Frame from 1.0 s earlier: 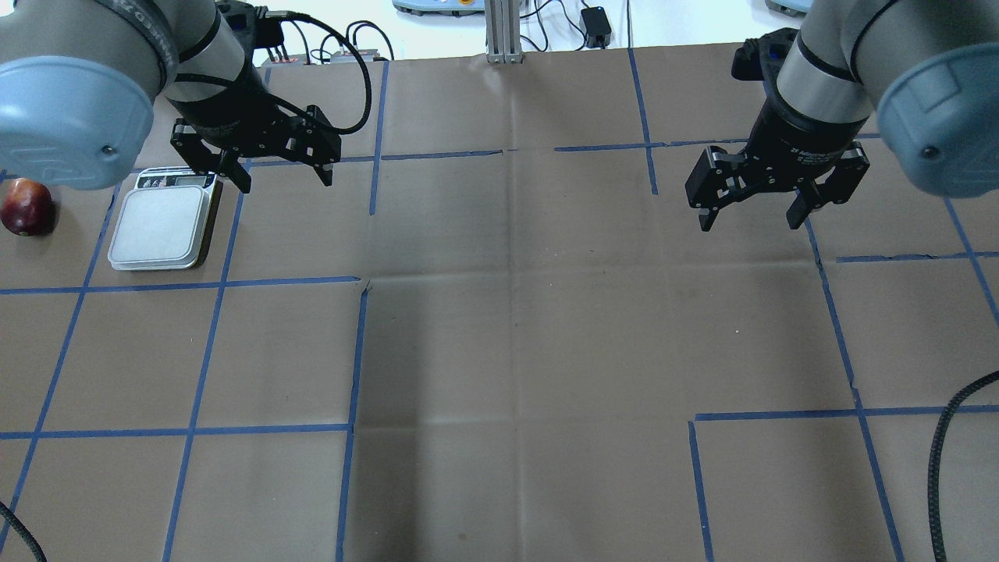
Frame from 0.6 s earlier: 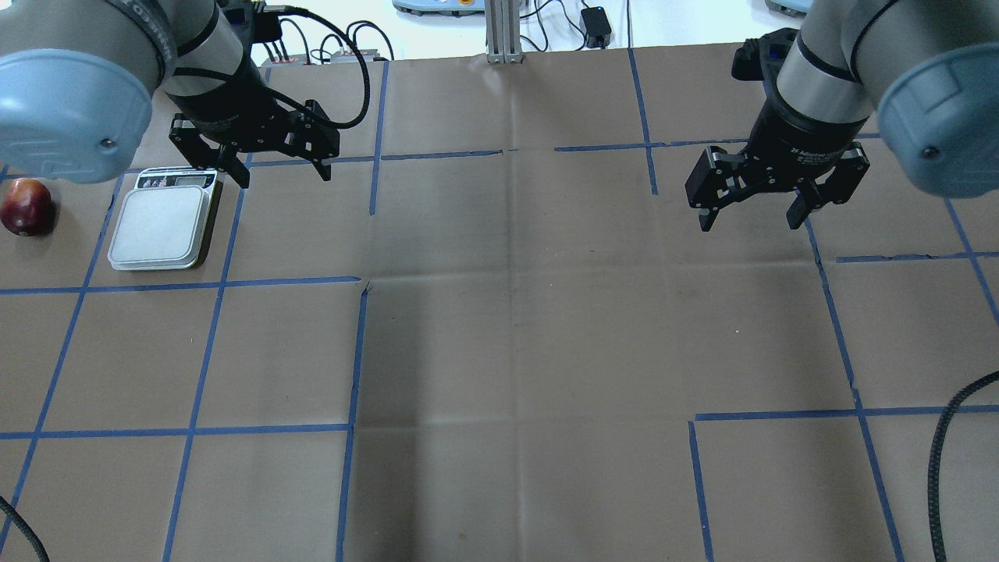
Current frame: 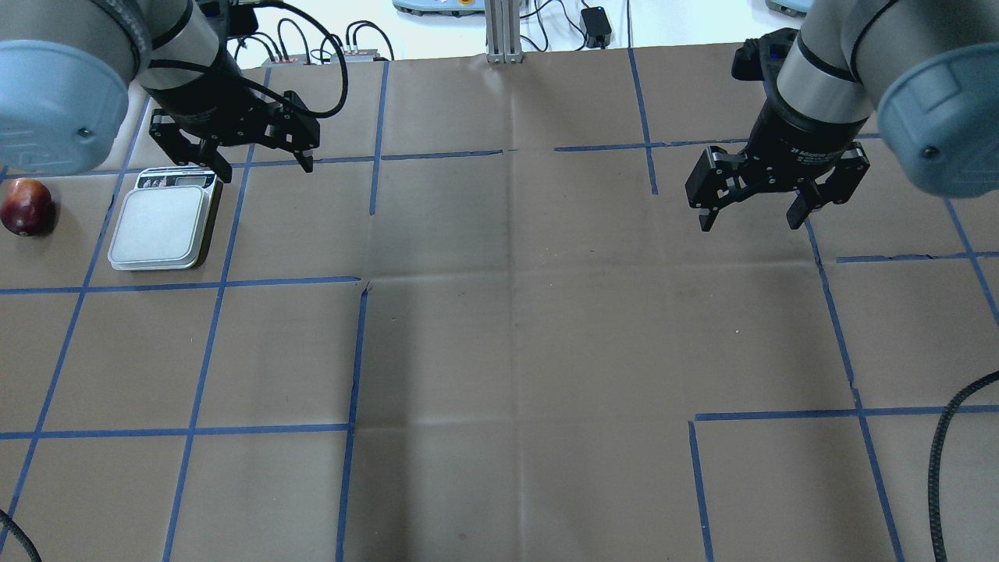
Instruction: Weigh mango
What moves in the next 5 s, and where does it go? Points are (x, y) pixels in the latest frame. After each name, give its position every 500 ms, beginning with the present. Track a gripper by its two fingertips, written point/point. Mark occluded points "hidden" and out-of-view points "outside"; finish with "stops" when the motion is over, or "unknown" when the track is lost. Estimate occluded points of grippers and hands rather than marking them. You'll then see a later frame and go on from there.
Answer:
dark red mango: (27, 208) (27, 208) (27, 208) (27, 208) (27, 208) (27, 208) (30, 208) (18, 197) (32, 188) (96, 190) (143, 202)
robot's left gripper: (231, 175)/(304, 165) (108, 172)/(177, 157) outside/(41, 164) outside outside/(9, 179) (3, 206)/(46, 200) (18, 216)/(59, 208) (18, 211)/(50, 205) outside/(31, 184) (74, 193)/(112, 184) (138, 214)/(174, 207)

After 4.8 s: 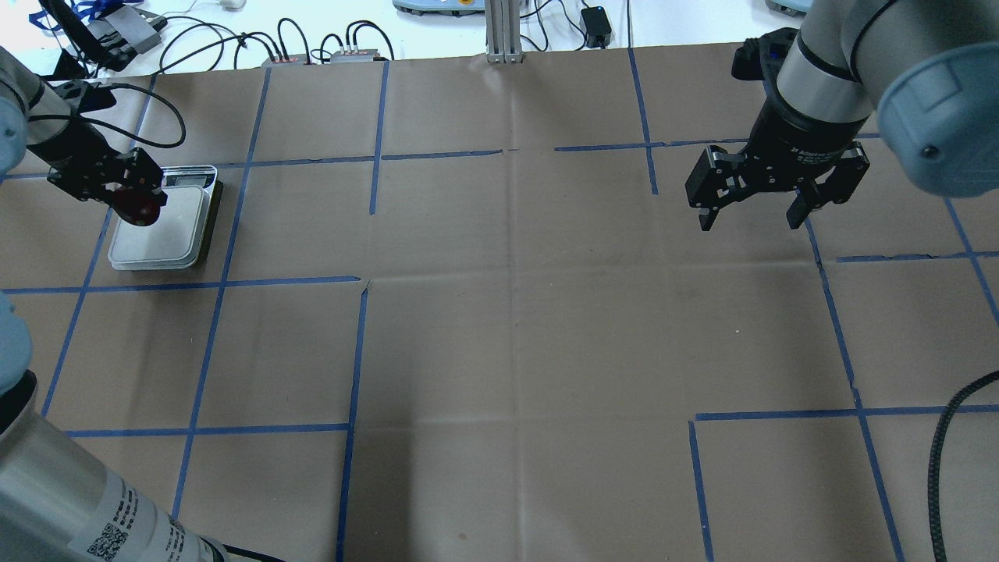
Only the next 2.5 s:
robot's left gripper: (126, 206)/(163, 199) (143, 215)/(178, 208) (124, 200)/(172, 191) (97, 175)/(154, 163) (144, 157)/(211, 139) (219, 191)/(292, 180)

